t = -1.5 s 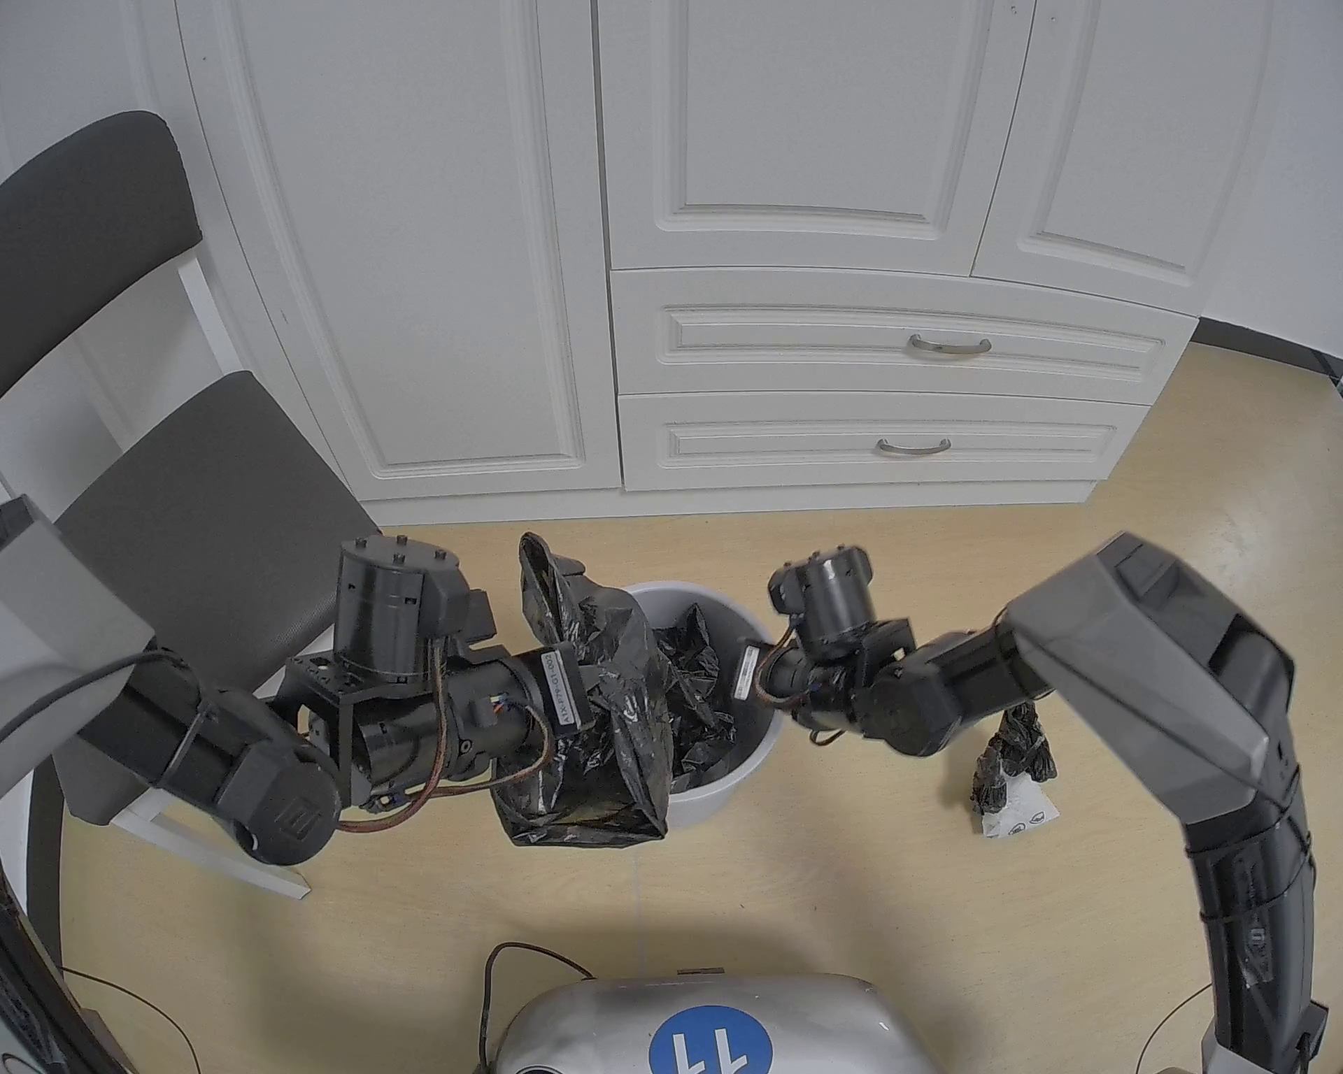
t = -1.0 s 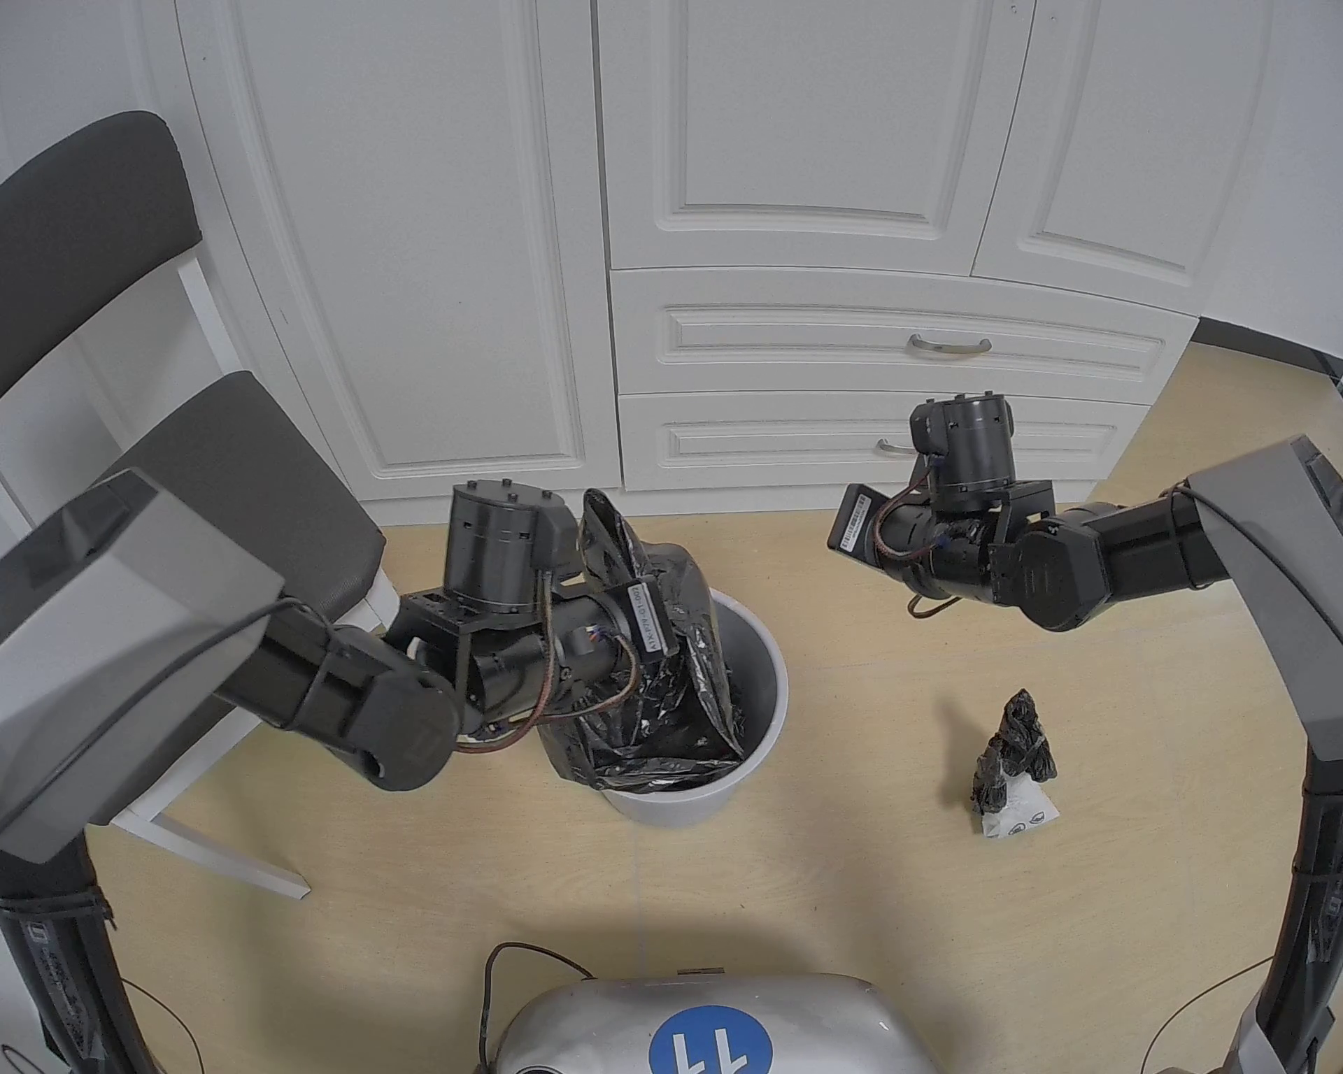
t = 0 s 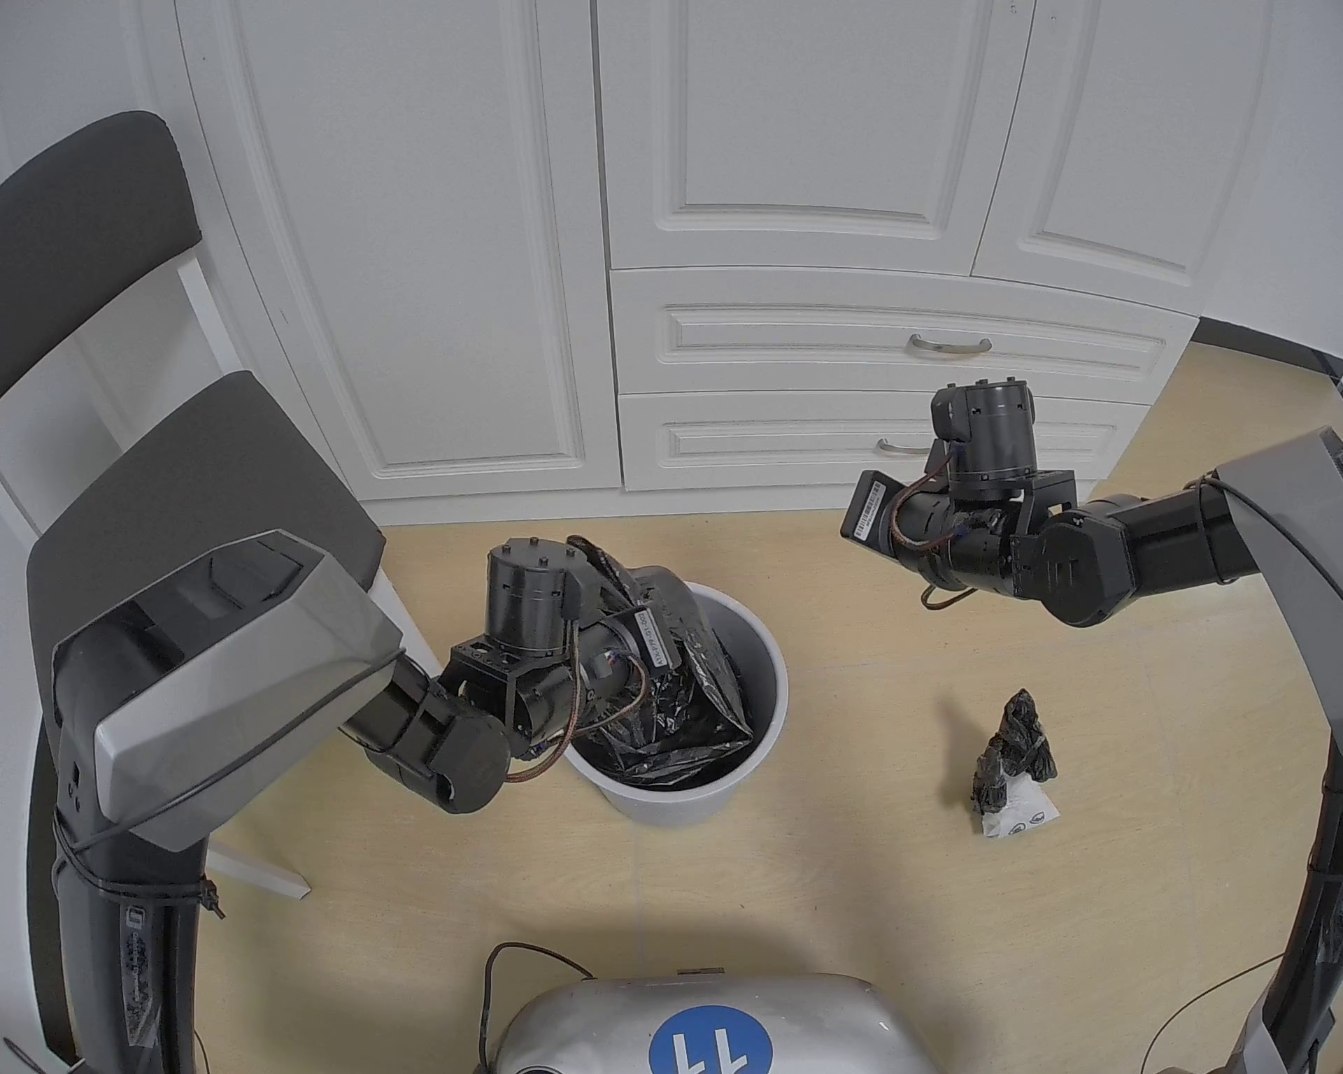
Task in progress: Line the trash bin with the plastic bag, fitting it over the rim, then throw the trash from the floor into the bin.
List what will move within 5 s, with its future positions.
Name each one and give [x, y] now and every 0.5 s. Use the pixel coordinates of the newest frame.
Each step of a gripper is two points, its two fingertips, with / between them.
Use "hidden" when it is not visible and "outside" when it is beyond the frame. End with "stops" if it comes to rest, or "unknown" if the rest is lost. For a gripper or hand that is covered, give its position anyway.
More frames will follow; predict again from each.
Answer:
robot's left gripper: [657, 623]/[663, 622] [589, 652]/[686, 627] [532, 693]/[639, 697] [564, 699]/[666, 712] [591, 688]/[618, 692] [573, 707]/[579, 708] [557, 724]/[563, 726] stops
robot's right gripper: [852, 522]/[856, 524] [842, 565]/[847, 566] [790, 612]/[796, 612] [764, 627]/[769, 627] [769, 621]/[774, 622] [770, 611]/[775, 612] [744, 569]/[749, 568] [658, 617]/[752, 581] [663, 599]/[758, 575] [672, 587]/[765, 571] [703, 596]/[747, 589]

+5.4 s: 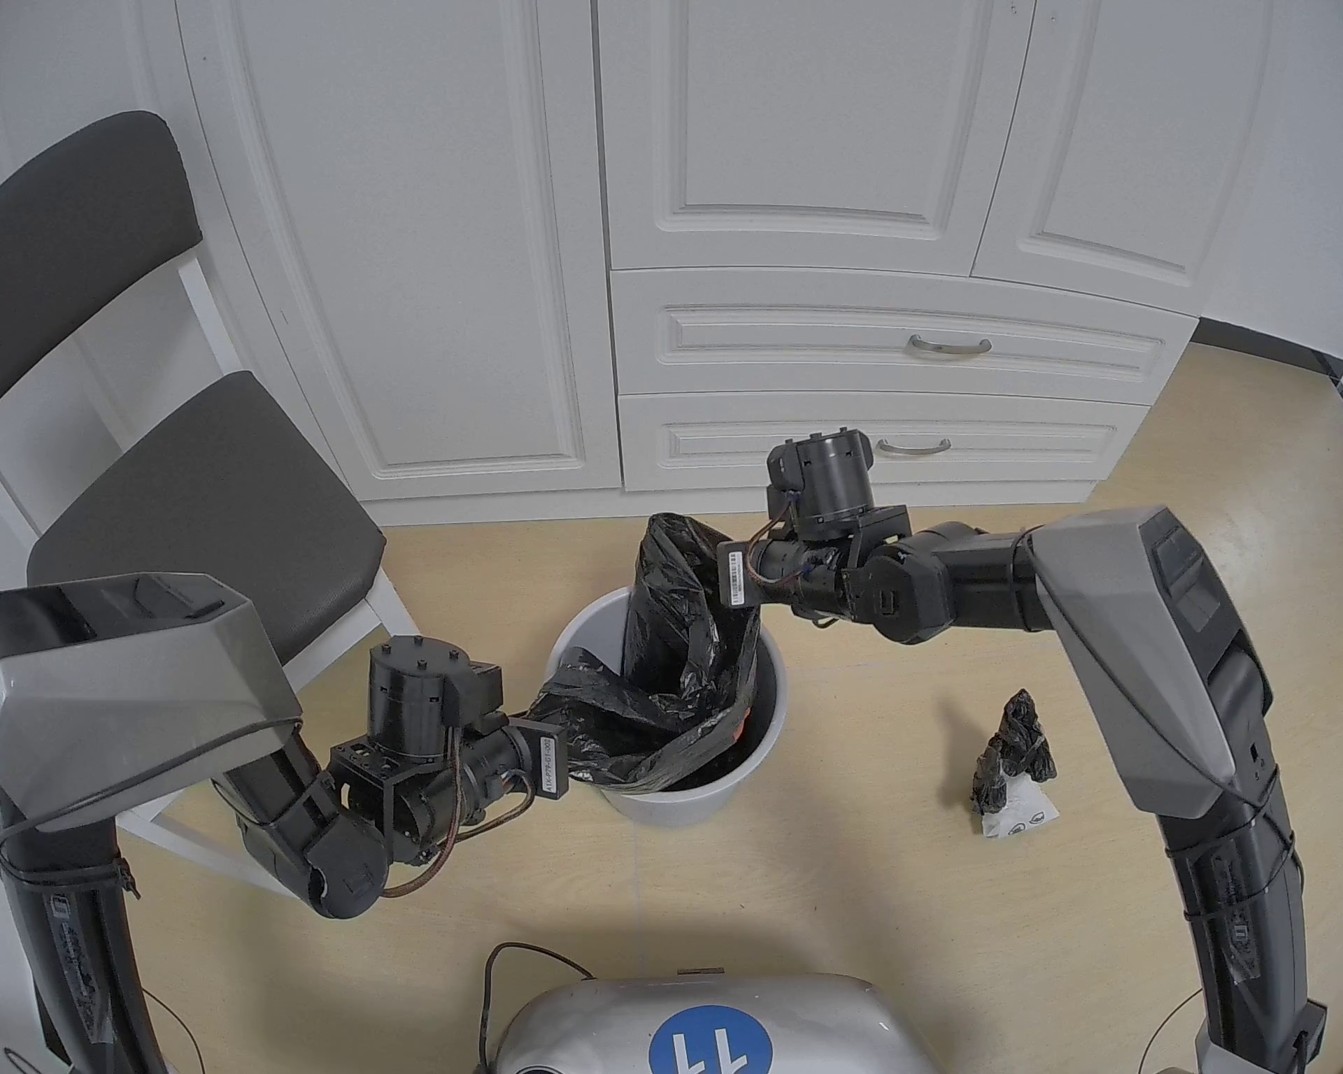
black plastic bag: [659, 678] [661, 696] [660, 702] [658, 708] [657, 713] [661, 713] [664, 719] [665, 721] [663, 717] stops
robot's left gripper: [548, 714]/[554, 715] [502, 697]/[507, 698] [494, 693]/[500, 694] [493, 713]/[499, 714] [492, 712]/[498, 713] [491, 705]/[496, 706] [484, 705]/[489, 706] [497, 723]/[502, 724] [491, 713]/[496, 714] [488, 700]/[494, 701] [487, 698]/[493, 698]
robot's right gripper: [741, 562]/[746, 562] [824, 637]/[829, 636] [847, 777]/[853, 775] [816, 766]/[874, 747] [799, 659]/[903, 640] [844, 669]/[849, 668] [856, 768]/[862, 767] [793, 790]/[897, 759] [711, 655]/[822, 583] [566, 732]/[662, 648] [546, 760]/[635, 682]

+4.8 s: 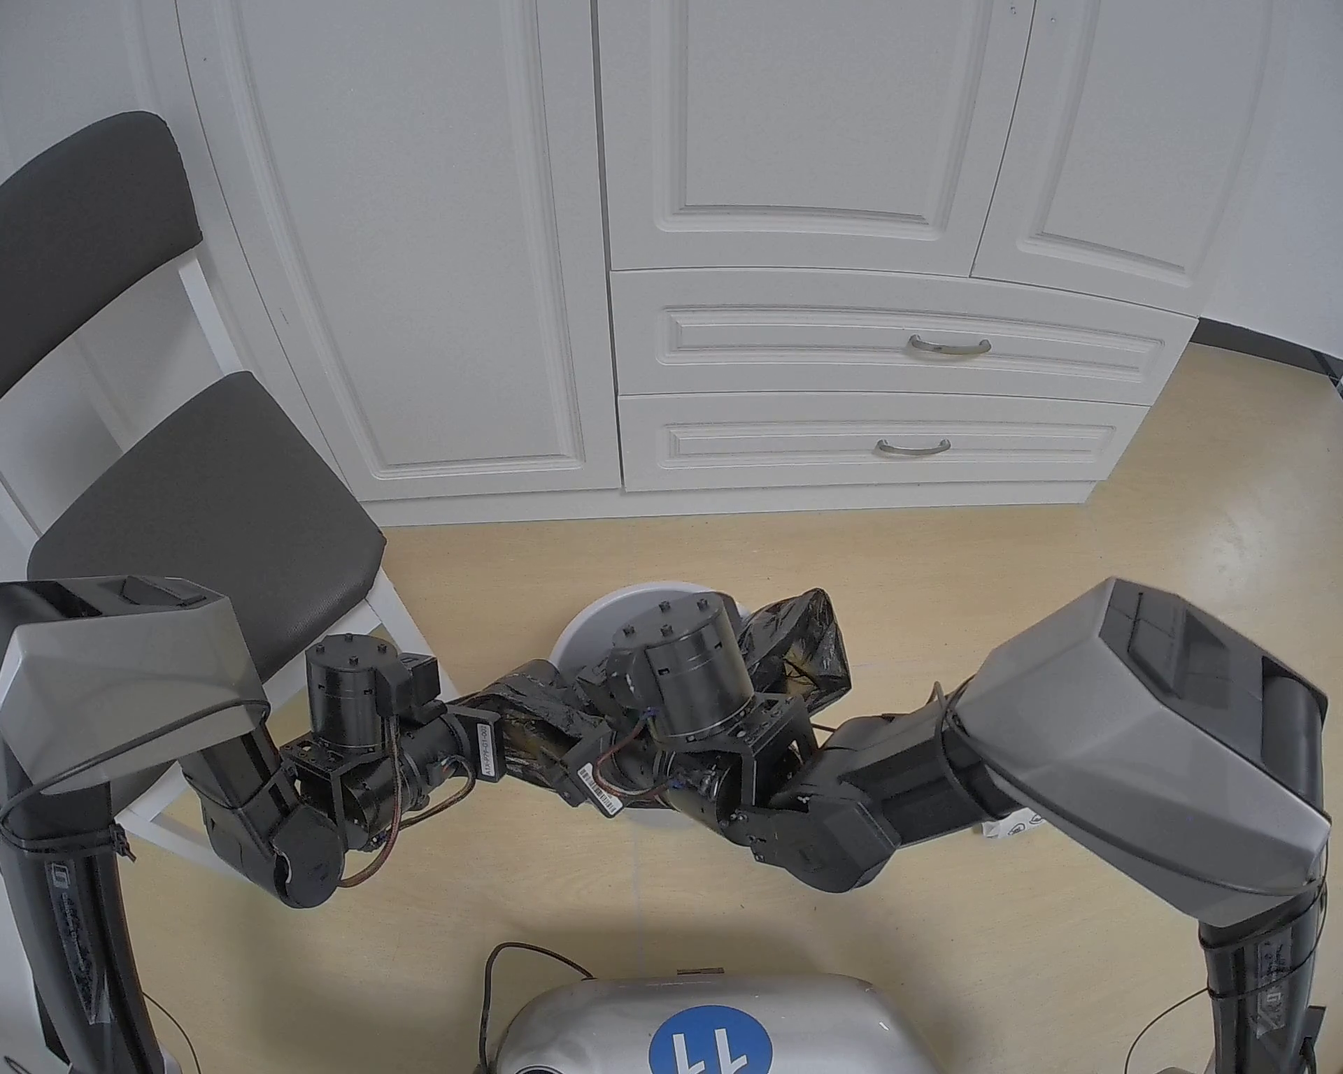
black plastic bag: [661, 711] [661, 711] [661, 710] [663, 705] [667, 690] [665, 672] [663, 653] [663, 662] [664, 655] stops
robot's left gripper: [487, 698]/[492, 699] [487, 692]/[492, 693] [485, 691]/[490, 692] [484, 692]/[490, 693] [441, 695]/[536, 719] [419, 683]/[519, 730] [422, 675]/[524, 723] [463, 676]/[566, 723] [512, 728]/[616, 713] [535, 673]/[626, 615] [534, 699]/[622, 646]
robot's right gripper: [545, 750]/[636, 671] [559, 735]/[648, 665] [629, 712]/[714, 651] [663, 668]/[695, 646] [685, 620]/[690, 617] [677, 566]/[682, 563] [671, 580]/[676, 579] [664, 573]/[669, 572] [663, 563]/[668, 561] [661, 556]/[666, 555] [659, 552]/[664, 551]

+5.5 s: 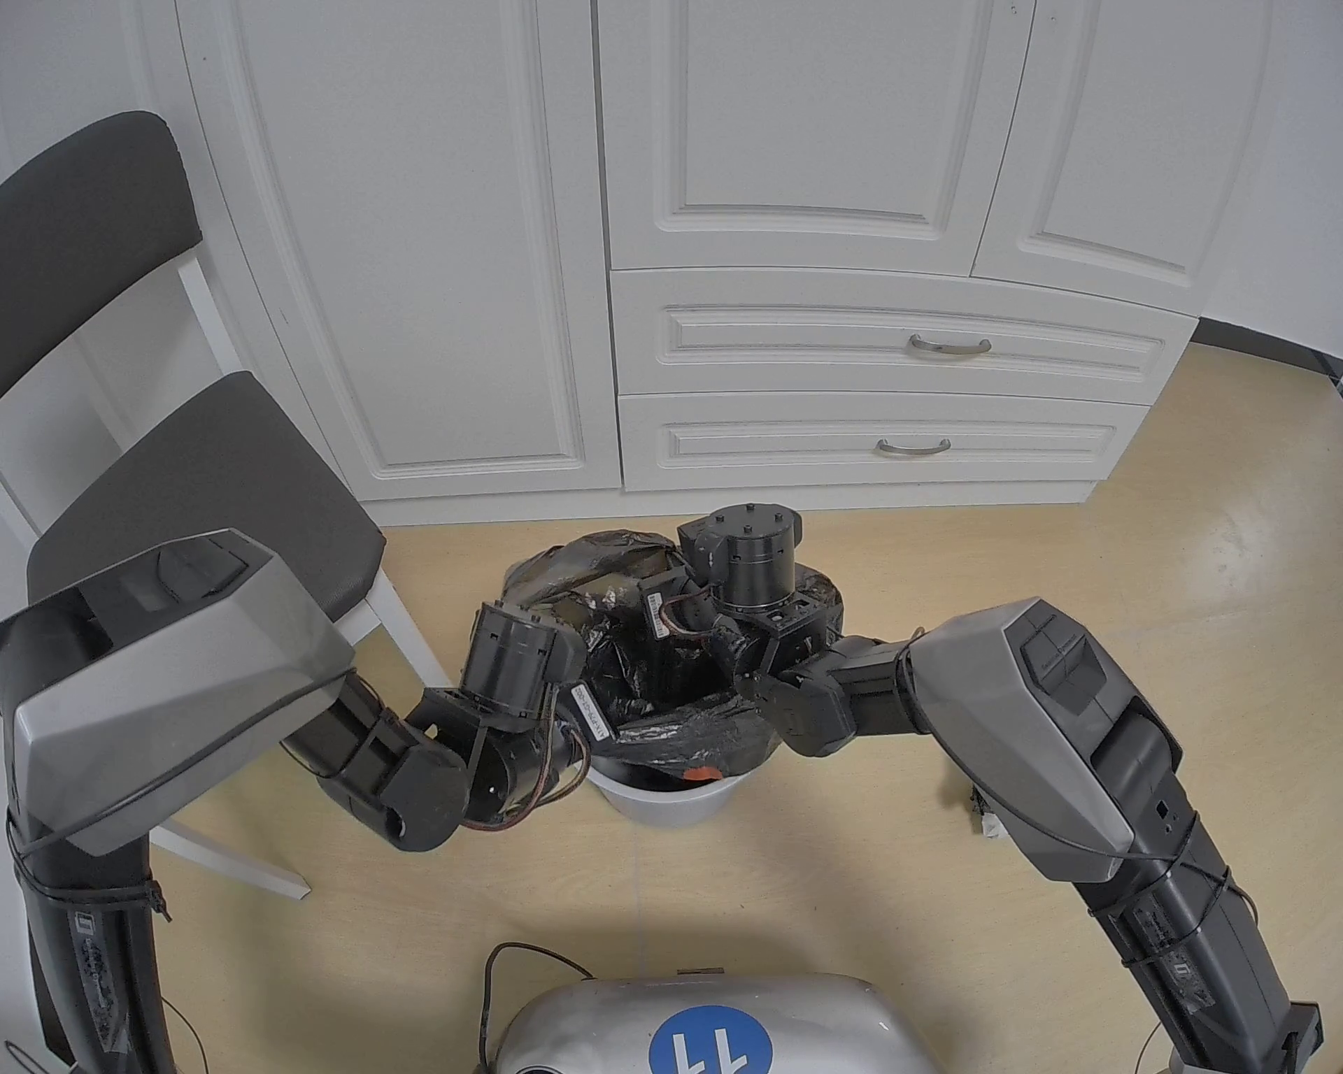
black plastic bag: [667, 654] [667, 670] [667, 686] [661, 692] [668, 699] [671, 699] [674, 698] [666, 694] stops
robot's left gripper: [576, 725]/[581, 722] [593, 828]/[598, 827] [561, 794]/[566, 793] [527, 802]/[557, 796] [485, 806]/[584, 802] [512, 694]/[614, 717] [475, 626]/[568, 646] [425, 610]/[514, 626] [440, 626]/[529, 636] [474, 627]/[566, 638] [505, 591]/[595, 604]
robot's right gripper: [672, 553]/[677, 551] [699, 555]/[704, 553] [674, 562]/[679, 560] [646, 556]/[696, 544] [675, 598]/[777, 578] [787, 692]/[884, 678] [819, 700]/[910, 689] [795, 651]/[888, 652] [763, 642]/[855, 647] [752, 617]/[844, 628] [741, 589]/[828, 603]

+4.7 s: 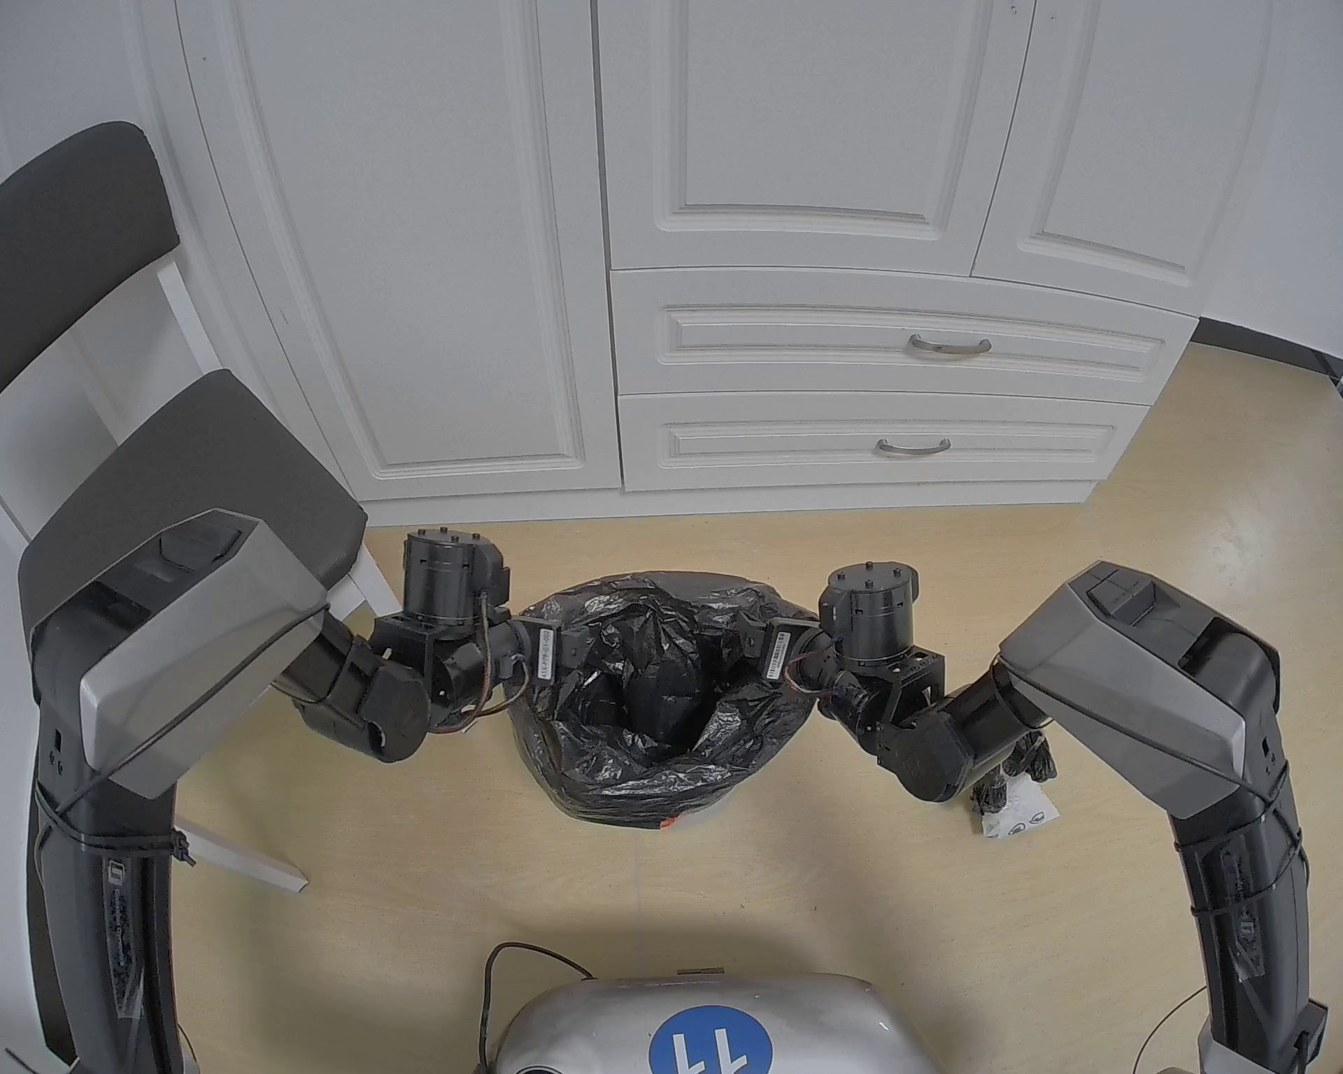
black plastic bag: [661, 694] [661, 690] [662, 690] [663, 690] [663, 690] [663, 690] [663, 690] [663, 690] [665, 690] [667, 665] [666, 668]
robot's left gripper: [488, 615]/[581, 629] [505, 566]/[595, 576] [483, 526]/[571, 528] [536, 540]/[623, 551] [582, 566]/[662, 598] [612, 563]/[637, 572] [617, 549]/[622, 551] [595, 554]/[674, 584] [635, 578]/[642, 580] [626, 513]/[631, 514] [618, 522]/[626, 524]
robot's right gripper: [745, 616]/[835, 627] [749, 553]/[830, 577] [760, 541]/[838, 568] [786, 585]/[867, 606] [813, 587]/[894, 608] stops

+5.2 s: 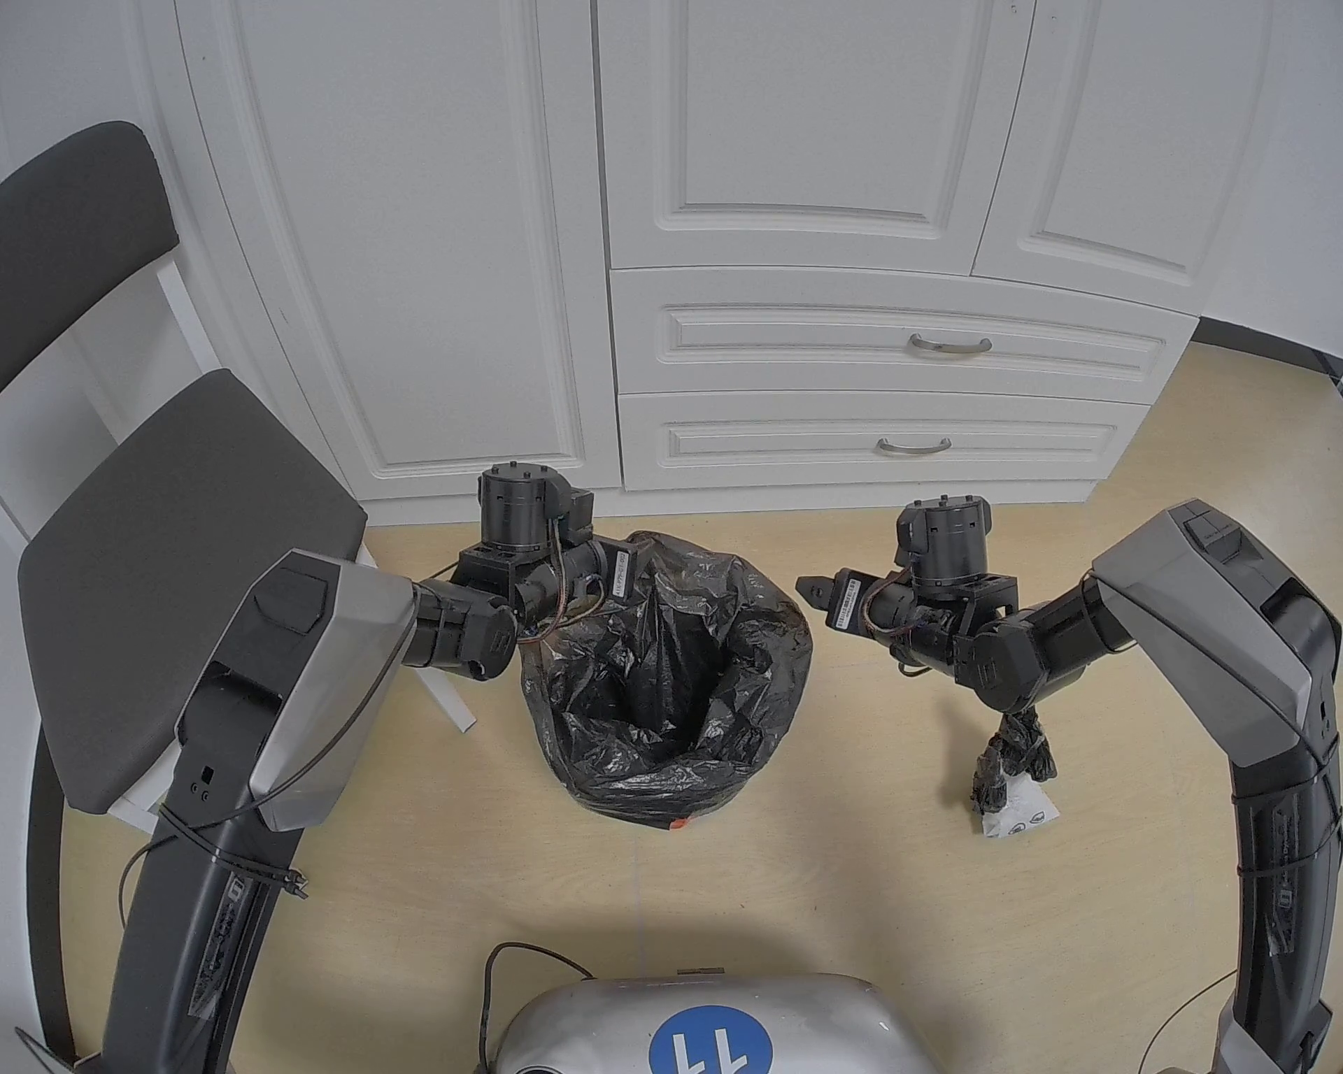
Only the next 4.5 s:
black plastic bag: [665, 678] [665, 678] [668, 684] [671, 690] [669, 699] stops
robot's left gripper: [589, 527]/[649, 542] [556, 541]/[643, 565] [492, 589]/[586, 571] [478, 620]/[568, 598] [462, 646]/[546, 624] [458, 687]/[538, 668] [460, 700]/[539, 681] [435, 691]/[519, 681] [406, 674]/[498, 677] [422, 658]/[519, 662]
robot's right gripper: [802, 585]/[884, 606] [783, 591]/[867, 609] [763, 602]/[845, 620] [783, 622]/[860, 640] [781, 621]/[858, 639] [783, 633]/[859, 651] [776, 654]/[852, 670] [795, 629]/[876, 642] [769, 650]/[861, 646] [725, 731]/[819, 702]

